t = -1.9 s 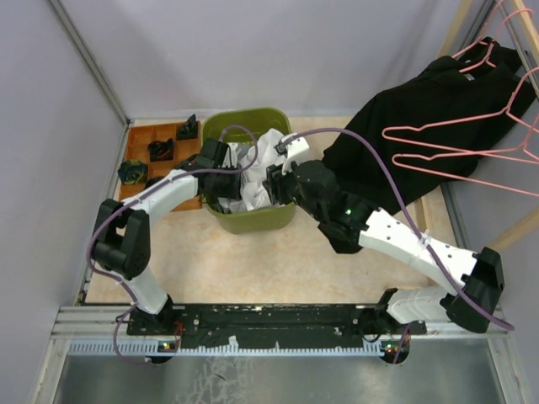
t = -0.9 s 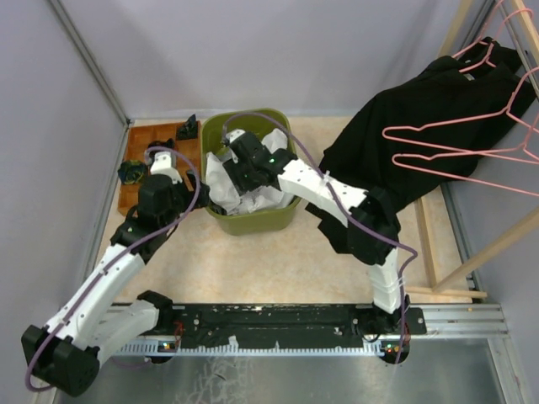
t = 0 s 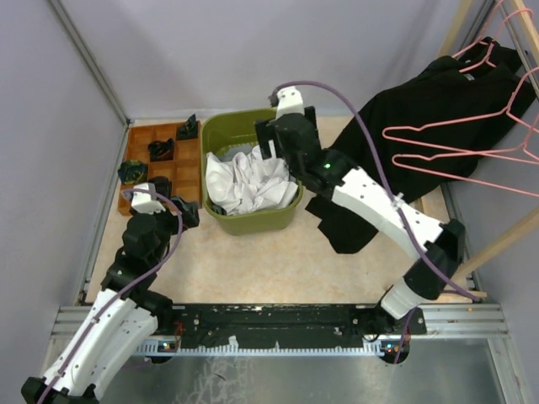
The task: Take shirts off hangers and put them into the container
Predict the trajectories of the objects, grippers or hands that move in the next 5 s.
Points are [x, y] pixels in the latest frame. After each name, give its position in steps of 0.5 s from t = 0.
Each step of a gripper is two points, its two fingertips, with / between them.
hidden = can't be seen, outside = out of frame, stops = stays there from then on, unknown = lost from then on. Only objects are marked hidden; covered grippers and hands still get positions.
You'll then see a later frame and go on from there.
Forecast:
robot's left gripper: [168, 208]/[195, 201] [163, 211]/[192, 207] [184, 168]/[212, 170] [264, 118]/[281, 132] [334, 93]/[346, 115] [366, 87]/[378, 108] [379, 94]/[384, 103] [395, 119]/[399, 128] [399, 104]/[404, 114] [402, 116]/[402, 118] [403, 110]/[403, 110]
robot's right gripper: [266, 139]/[298, 130] [311, 98]/[351, 101] [281, 175]/[312, 162] [288, 232]/[309, 209] [295, 247]/[314, 226] [298, 254]/[317, 237] [299, 255]/[319, 239] stops

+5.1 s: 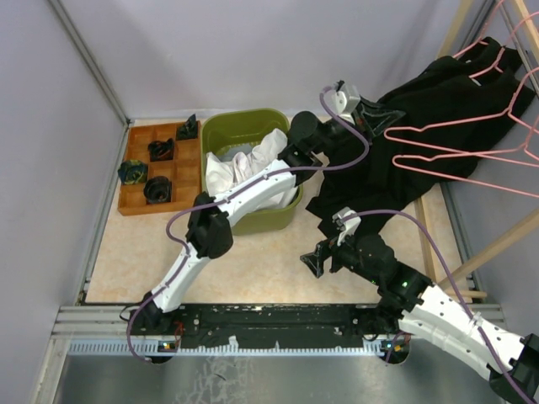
black shirt: [414, 146] [406, 140] [403, 141] [404, 151] [410, 156] [411, 156] [418, 141] [401, 146] [372, 160] [341, 188] [332, 215]
pink wire hanger: [477, 88] [467, 80] [460, 85] [457, 100] [474, 107] [477, 106] [476, 78] [432, 86] [376, 109] [330, 146] [327, 181]
robot's left gripper: [403, 108]/[403, 108] [394, 89]/[394, 89] [390, 79]/[390, 79] [381, 104]/[381, 104] [389, 105]/[394, 115] [399, 119]/[400, 121] [402, 101]/[402, 101] [371, 116]/[371, 116] [323, 133]/[323, 133] [285, 174]/[285, 174] [281, 201]/[281, 201]
robot's right gripper: [301, 256]/[322, 242] [301, 257]/[321, 243] [301, 257]/[321, 243] [300, 257]/[321, 243] [300, 257]/[321, 243] [300, 257]/[321, 243] [301, 256]/[322, 242] [301, 256]/[322, 242] [297, 250]/[318, 235] [299, 218]/[324, 208] [296, 188]/[324, 188]

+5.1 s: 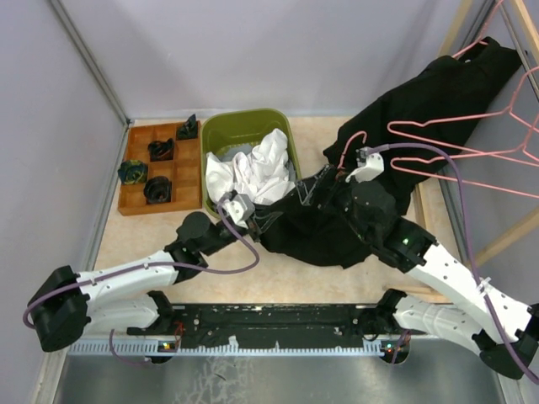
white shirt: [250, 176] [250, 176] [250, 176] [250, 176] [251, 164] [251, 159] stops
green plastic bin: [251, 171] [251, 171] [251, 171] [250, 169] [251, 159] [251, 155] stops
black shirt: [330, 222] [328, 227] [327, 227] [330, 223] [330, 230] [321, 238] [317, 243] [314, 247] [312, 251] stops
pink wire hanger: [327, 190] [330, 199] [327, 200] [321, 217] [338, 224] [322, 238] [305, 242] [291, 242] [278, 242] [277, 243] [268, 238]
robot's left gripper: [284, 208]/[284, 208] [287, 218]/[290, 224] [261, 208]/[280, 231] [242, 221]/[265, 230] [235, 212]/[254, 214] [215, 192]/[234, 192] [214, 199]/[229, 218] [238, 211]/[246, 240] [242, 207]/[249, 239] [248, 214]/[251, 229] [254, 220]/[254, 222]
robot's right gripper: [297, 180]/[325, 185] [305, 189]/[315, 194] [309, 201]/[311, 201] [307, 238]/[308, 237] [329, 244]/[330, 243] [323, 262]/[323, 260] [275, 260]/[275, 259] [265, 260]/[266, 259] [262, 268]/[263, 267] stops

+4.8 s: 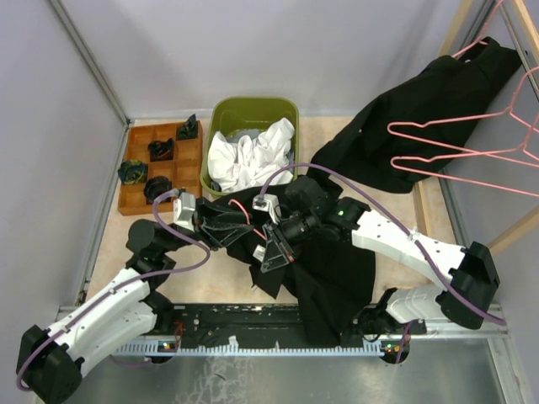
black shirt: [312, 251] [303, 247] [294, 246] [282, 249] [278, 250] stops
pink wire hanger: [276, 244] [259, 230] [245, 221] [235, 218] [231, 218] [225, 219] [217, 218] [214, 217] [213, 217] [213, 217] [208, 217]
robot's left gripper: [251, 216]/[253, 225] [255, 218]/[255, 218] [210, 170]/[210, 170] [232, 186]/[232, 186] [236, 190]/[236, 190] [225, 191]/[225, 191] [208, 189]/[208, 189] stops
robot's right gripper: [262, 270]/[263, 269] [260, 271]/[264, 265] [261, 233]/[271, 211] [264, 222]/[278, 206] [265, 225]/[269, 222] [274, 215]/[275, 214] [287, 213]/[289, 211] [264, 225]/[276, 213] [264, 236]/[265, 235] [262, 239]/[268, 232] [266, 240]/[266, 239]

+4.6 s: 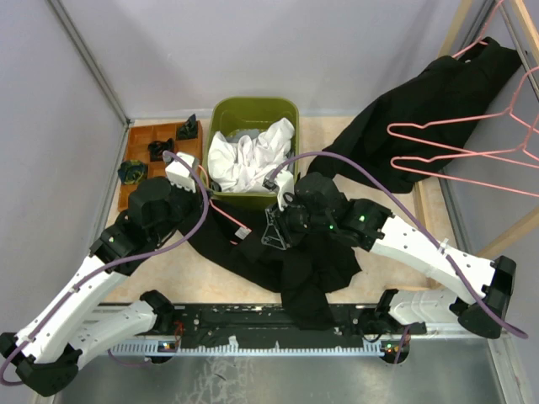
pink wire hanger: [213, 217] [207, 217] [202, 216] [205, 218] [205, 219] [218, 222] [230, 226] [241, 225] [252, 221] [262, 217] [282, 177]
robot's left gripper: [210, 191]/[210, 191] [208, 192]/[208, 192] [184, 190]/[184, 190] [184, 191]/[184, 191] [187, 191]/[187, 191] [198, 192]/[198, 192] [227, 198]/[227, 198] [243, 200]/[243, 200] [252, 208]/[252, 208] [230, 187]/[248, 216] [250, 194]/[268, 224]
robot's right gripper: [262, 240]/[267, 235] [266, 238]/[267, 238] [280, 237]/[280, 236] [280, 249]/[281, 248] [278, 245]/[282, 237] [260, 249]/[270, 233] [249, 244]/[262, 228] [239, 231]/[249, 224] [246, 223]/[247, 223] [261, 202]/[261, 202] [287, 156]/[288, 156]

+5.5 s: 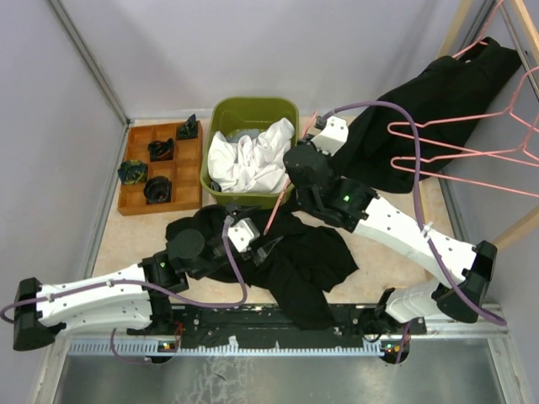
pink wire hanger: [294, 167] [293, 165] [293, 160] [286, 150] [299, 144] [328, 147] [340, 138] [369, 126] [409, 111] [433, 98] [459, 100]
robot's left gripper: [262, 206]/[282, 235] [264, 212]/[270, 219] [261, 211]/[261, 211] [249, 203]/[249, 203] [243, 196]/[243, 196] [261, 201]/[261, 201] [271, 176]/[271, 176] [295, 152]/[295, 152] [324, 129]/[324, 129] [345, 112]/[345, 112] [373, 120]/[373, 120]
robot's right gripper: [299, 149]/[300, 149] [299, 148]/[300, 149] [295, 146]/[302, 148] [277, 169]/[306, 161] [279, 253]/[292, 219] [280, 280]/[282, 242] [280, 282]/[282, 244] [282, 284]/[283, 246] [283, 285]/[283, 246] [283, 286]/[284, 247] [286, 285]/[288, 246]

